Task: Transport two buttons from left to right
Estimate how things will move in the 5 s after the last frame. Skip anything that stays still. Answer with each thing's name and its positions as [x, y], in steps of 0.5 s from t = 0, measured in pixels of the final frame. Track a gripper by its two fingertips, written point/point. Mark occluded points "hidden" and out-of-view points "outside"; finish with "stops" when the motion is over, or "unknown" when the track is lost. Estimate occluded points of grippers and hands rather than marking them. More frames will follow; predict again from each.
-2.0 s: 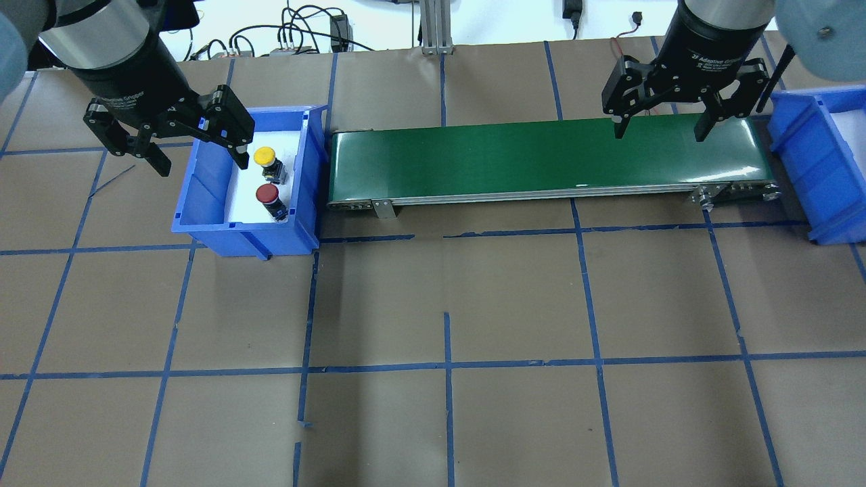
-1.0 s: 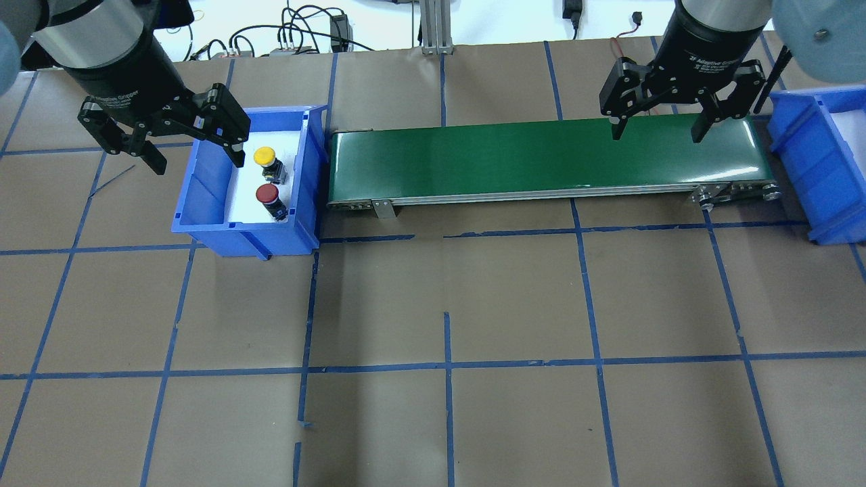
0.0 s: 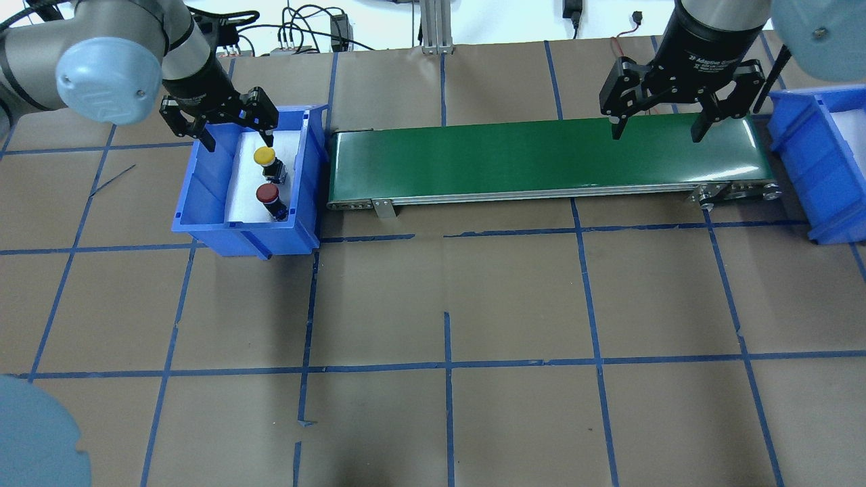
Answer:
red push button: [271, 200] [271, 200] [271, 200] [271, 200] [271, 200] [267, 200] [261, 190] [269, 163] [298, 145] [347, 140] [360, 146]
robot's left gripper: [217, 153]/[268, 147] [228, 178]/[275, 166] [234, 198]/[280, 182] [242, 207]/[287, 187] [247, 211]/[286, 190] [256, 209]/[280, 195] [255, 199]/[273, 189] [244, 173]/[263, 163] [294, 147]/[310, 133] [342, 148]/[355, 133] [357, 155]/[367, 139]

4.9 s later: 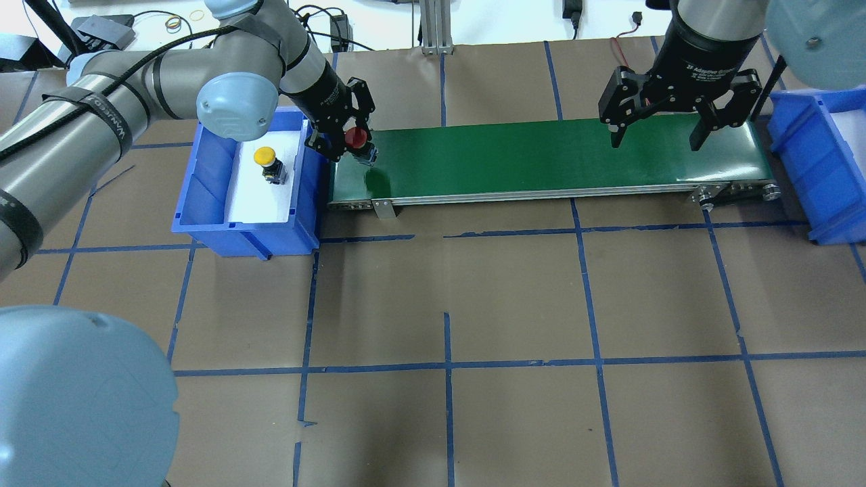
red push button: [360, 145] [362, 148] [371, 149] [380, 149] [387, 149] [394, 148] [402, 148] [409, 147] [417, 146] [425, 146] [430, 146]
robot's left gripper: [356, 153]/[367, 137] [359, 156]/[369, 141] [357, 161]/[372, 137] [331, 145]/[364, 106] [274, 135]/[314, 104] [235, 141]/[281, 126] [219, 158]/[264, 155] [220, 162]/[263, 161] [234, 152]/[274, 150] [241, 152]/[280, 150] [250, 157]/[281, 155]

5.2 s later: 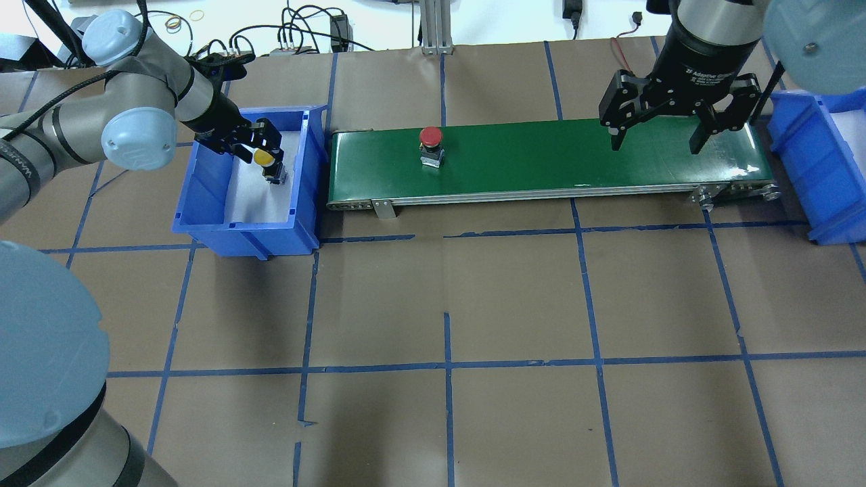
red push button: [432, 146] [441, 146] [449, 146] [457, 145] [465, 145] [473, 145] [480, 144] [488, 144] [495, 143] [504, 142] [511, 142]
yellow push button: [269, 165] [252, 153] [292, 147] [340, 141] [364, 143] [374, 147] [381, 147] [389, 146] [396, 146] [405, 146] [413, 146]
robot's left gripper: [255, 159]/[278, 157] [246, 148]/[264, 147] [275, 128]/[295, 125] [333, 133]/[354, 130] [356, 141]/[375, 138] [354, 140]/[384, 135] [314, 131]/[366, 124] [203, 158]/[267, 148] [184, 181]/[256, 173] [183, 182]/[255, 175] [156, 182]/[230, 180]
robot's right gripper: [618, 145]/[690, 148] [619, 144]/[691, 147] [622, 142]/[695, 145] [620, 140]/[693, 144] [618, 142]/[692, 145] [619, 143]/[692, 145] [618, 144]/[692, 147] [619, 143]/[692, 146] [616, 143]/[690, 145] [597, 138]/[664, 139] [586, 139]/[648, 138]

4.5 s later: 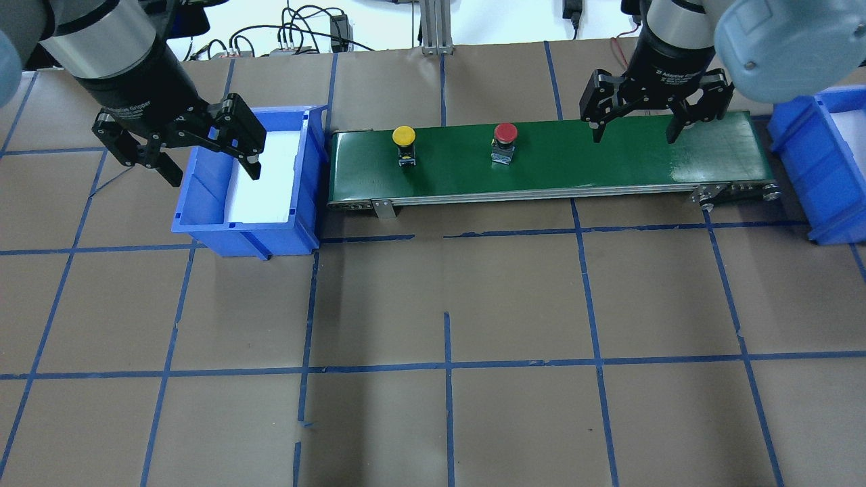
red push button: [503, 142] [511, 142] [519, 142] [527, 142] [534, 141] [542, 141] [550, 141] [556, 141] [566, 139] [573, 139] [580, 139]
yellow push button: [405, 146] [412, 146] [420, 145] [428, 145] [436, 144] [444, 143] [451, 143] [457, 143] [467, 142] [475, 142] [481, 142]
robot's left gripper: [184, 182]/[256, 175] [157, 182]/[231, 180] stops
robot's right gripper: [598, 137]/[666, 138] [586, 138]/[648, 138] [583, 147]/[645, 148] [608, 137]/[664, 130] [675, 126]/[718, 106] [696, 142]/[719, 112] [709, 150]/[711, 111] [714, 158]/[708, 117] [716, 153]/[709, 111] [706, 159]/[699, 116] [704, 165]/[698, 122]

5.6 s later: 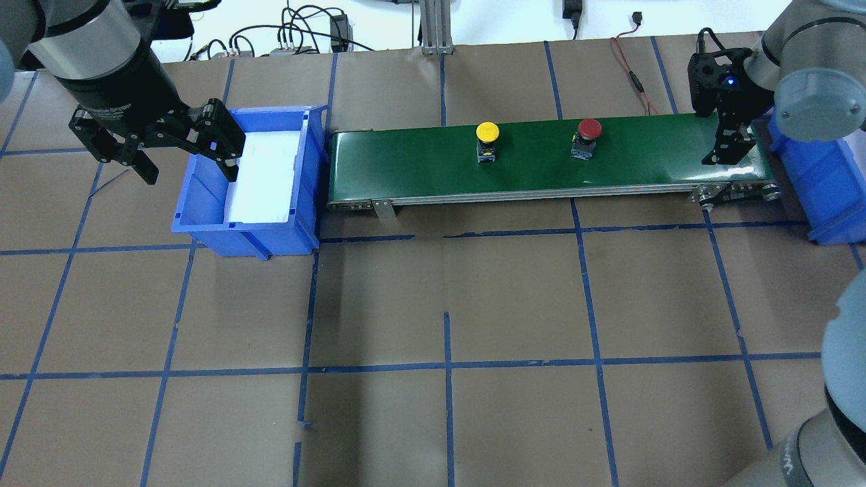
red push button: [586, 138] [597, 138] [601, 138] [609, 137] [618, 137] [626, 137] [634, 136] [643, 135] [650, 135] [658, 134] [664, 134]
yellow push button: [487, 142] [497, 141] [502, 141] [510, 140] [518, 140] [526, 139] [533, 139] [541, 139] [549, 139] [556, 138] [563, 138]
robot's right gripper: [710, 157]/[704, 112] [709, 155]/[704, 111] [709, 154]/[704, 110] [709, 154]/[704, 110] [704, 150]/[698, 106] [690, 154]/[679, 112] [692, 156]/[683, 116] [688, 168]/[680, 129] [685, 165]/[677, 127] stops

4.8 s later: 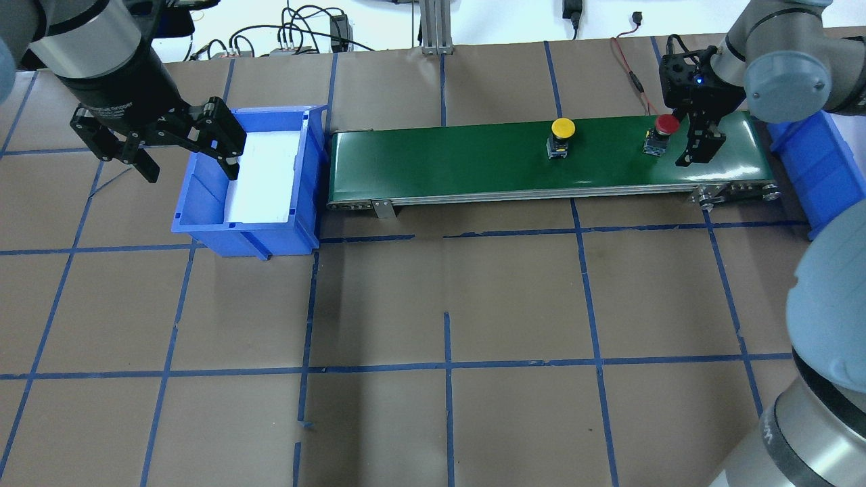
red push button: [662, 134] [667, 134] [673, 133] [681, 132] [762, 111] [859, 100] [865, 134] hidden [865, 161] stops
yellow push button: [560, 138] [566, 138] [572, 138] [579, 137] [587, 137] [596, 136] [603, 135] [610, 135] [617, 135] [623, 134] [629, 134]
robot's right gripper: [682, 162]/[675, 123] [677, 162]/[671, 123] [677, 162]/[670, 125] [685, 145]/[682, 130] [761, 102]/[759, 84] outside outside outside outside outside outside/[862, 92]

